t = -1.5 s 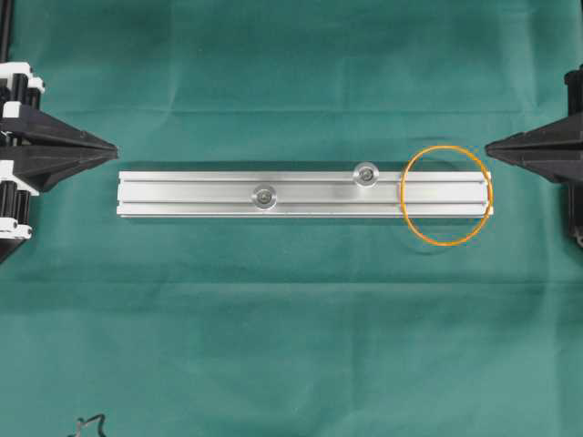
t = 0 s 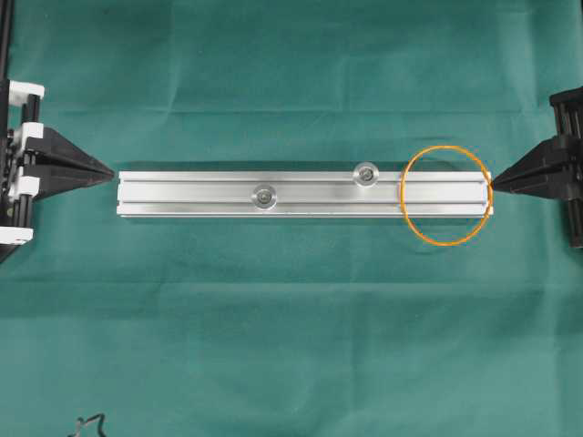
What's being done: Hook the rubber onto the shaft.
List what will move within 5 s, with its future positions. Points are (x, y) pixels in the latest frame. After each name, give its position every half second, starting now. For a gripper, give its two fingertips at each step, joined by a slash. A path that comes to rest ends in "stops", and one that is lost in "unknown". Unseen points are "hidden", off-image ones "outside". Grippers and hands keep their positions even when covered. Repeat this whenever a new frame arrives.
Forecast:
robot's right gripper: (495, 192)/(495, 190) (509, 194)/(509, 192) (543, 195)/(543, 194) (553, 193)/(553, 191) (552, 192)/(552, 190) (550, 189)/(550, 187) (544, 209)/(543, 160) (543, 214)/(543, 146) (521, 215)/(520, 146) (481, 219)/(480, 152) (472, 220)/(471, 152)

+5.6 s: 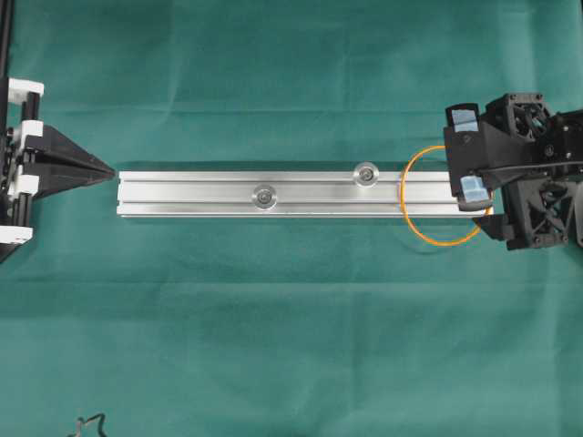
robot's right gripper: (473, 227)/(472, 160) (475, 241)/(471, 174) (460, 253)/(455, 189) (453, 272)/(446, 211) (449, 280)/(442, 221) (449, 282)/(442, 224) (446, 261)/(444, 245) (445, 255)/(445, 251) (445, 254)/(444, 250) (454, 245)/(454, 240) (463, 231)/(462, 227)

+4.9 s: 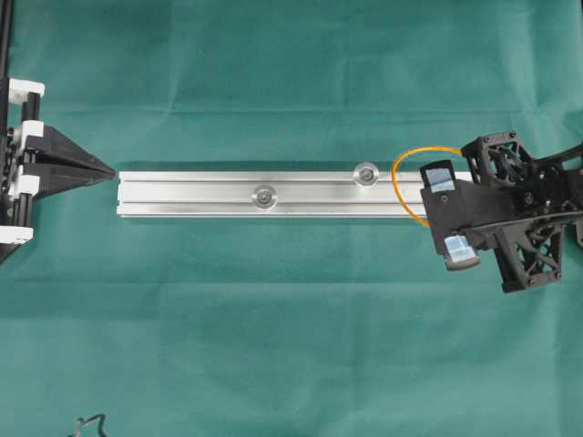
orange rubber ring: (443, 190) (442, 189) (422, 185) (405, 185) (389, 185) (375, 186) (372, 189) (370, 193) (369, 196) (368, 204) (370, 212)
robot's right gripper: (463, 232)/(462, 228) (464, 231)/(463, 227) (441, 228)/(441, 223) (398, 227)/(397, 222) (394, 226)/(394, 222) (389, 230)/(388, 226) (385, 233)/(384, 228) (385, 233)/(384, 228) (384, 233)/(384, 228) (383, 241)/(383, 237) (386, 257)/(385, 252)

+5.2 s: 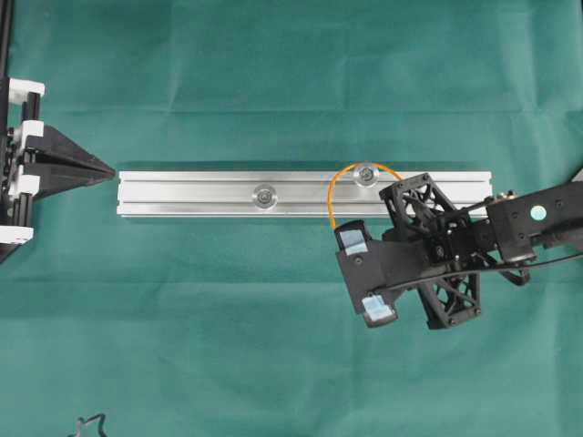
orange rubber ring: (373, 216) (377, 222) (370, 223) (358, 222) (349, 217) (345, 210) (338, 201) (328, 195) (319, 190) (314, 186) (312, 184)
robot's right gripper: (388, 266)/(387, 262) (391, 280)/(390, 275) (385, 282)/(385, 277) (351, 288)/(352, 284) (322, 274)/(324, 270) (319, 262)/(322, 259) (306, 244)/(309, 242) (271, 224)/(275, 222) (258, 219)/(261, 217) (250, 215)/(253, 213) (243, 212)/(247, 210)

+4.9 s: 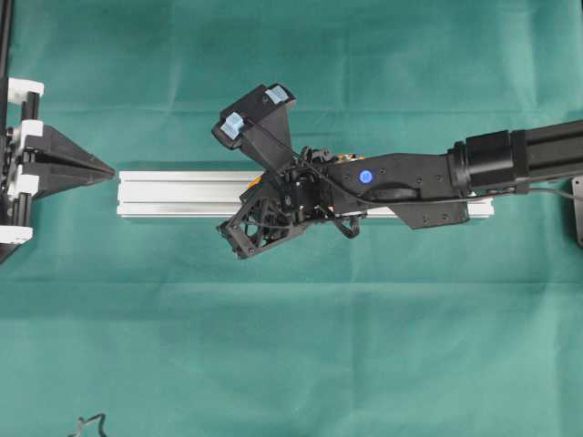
robot's right gripper: (244, 212)/(248, 210) (243, 208)/(246, 206) (240, 204)/(243, 202) (238, 205)/(241, 203) (237, 208)/(240, 206) (240, 220)/(243, 218) (253, 233)/(256, 230) (271, 231)/(274, 228) (288, 228)/(291, 226) (287, 228)/(290, 226) (268, 242)/(309, 212)

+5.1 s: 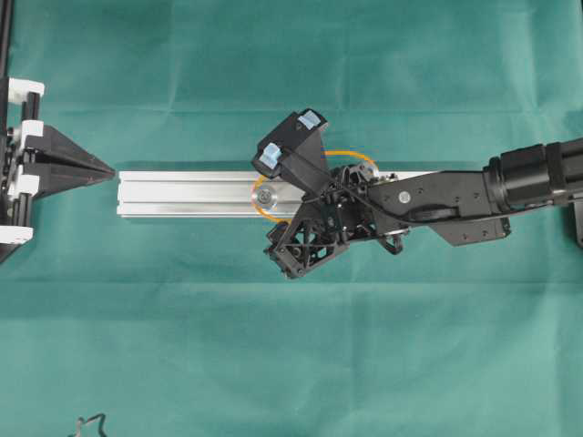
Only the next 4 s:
robot's right gripper: (269, 242)/(308, 212) (271, 237)/(310, 204) (285, 215)/(325, 178) (295, 205)/(336, 167) (304, 208)/(338, 162) (323, 211)/(343, 154) (333, 210)/(351, 153) (367, 209)/(382, 150) (400, 199)/(415, 140)

